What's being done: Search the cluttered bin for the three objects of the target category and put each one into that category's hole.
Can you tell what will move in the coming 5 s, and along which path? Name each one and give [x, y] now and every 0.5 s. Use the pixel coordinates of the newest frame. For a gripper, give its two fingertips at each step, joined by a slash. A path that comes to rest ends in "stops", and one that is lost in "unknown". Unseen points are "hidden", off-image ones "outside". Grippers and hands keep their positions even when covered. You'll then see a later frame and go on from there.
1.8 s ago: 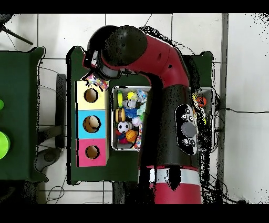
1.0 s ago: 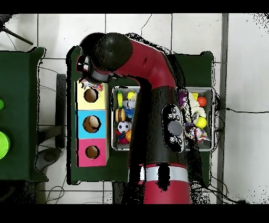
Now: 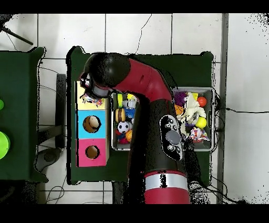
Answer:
multicolored polka-dot cloth: [93, 98] [95, 100] [95, 101] [94, 100] [92, 92] [91, 87] [93, 87] [94, 89] [92, 98] stops
gripper: [96, 88]/[96, 88] [99, 97]/[99, 97] [97, 98]/[97, 98] [97, 93]/[97, 93] [94, 81]/[94, 81] [91, 77]/[91, 77] [101, 78]/[101, 78] [102, 79]/[102, 79] [91, 80]/[91, 80] [88, 81]/[88, 81] [91, 84]/[91, 84]

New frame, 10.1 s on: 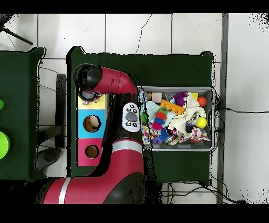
gripper: [92, 93]/[92, 93] [92, 93]/[92, 93] [93, 92]/[93, 92] [94, 92]/[94, 92] [92, 94]/[97, 95] [91, 94]/[96, 95] [91, 94]/[96, 95] [91, 92]/[97, 93] [90, 88]/[96, 89] [88, 77]/[98, 80] [90, 71]/[100, 74]

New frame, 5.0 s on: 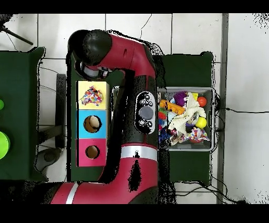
gripper: [90, 72]/[99, 74] [91, 68]/[101, 71] [90, 71]/[100, 74] [90, 76]/[100, 79] [91, 79]/[101, 82] [91, 80]/[101, 84] [91, 80]/[101, 84] [92, 81]/[100, 84] [96, 83]/[96, 83] [97, 84]/[97, 84] [97, 85]/[97, 85]

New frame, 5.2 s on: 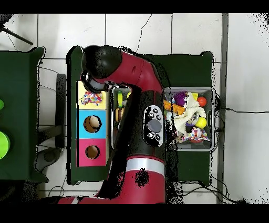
gripper: [98, 85]/[98, 85] [101, 84]/[101, 84] [101, 87]/[101, 87] [91, 84]/[91, 84] [82, 86]/[82, 86] [83, 96]/[83, 96] [84, 102]/[84, 102] [89, 104]/[89, 104] [90, 109]/[90, 109] [89, 109]/[89, 109] [89, 106]/[89, 106]

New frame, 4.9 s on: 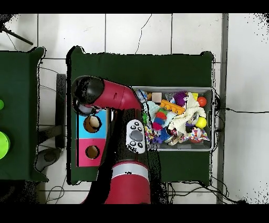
gripper: [89, 108]/[89, 108] [90, 100]/[90, 100] [91, 94]/[91, 94] [93, 97]/[93, 97] [94, 99]/[94, 99] [91, 92]/[91, 92] [91, 84]/[91, 84] [92, 86]/[92, 86] [93, 94]/[93, 94] [95, 94]/[95, 94] [96, 94]/[96, 94]

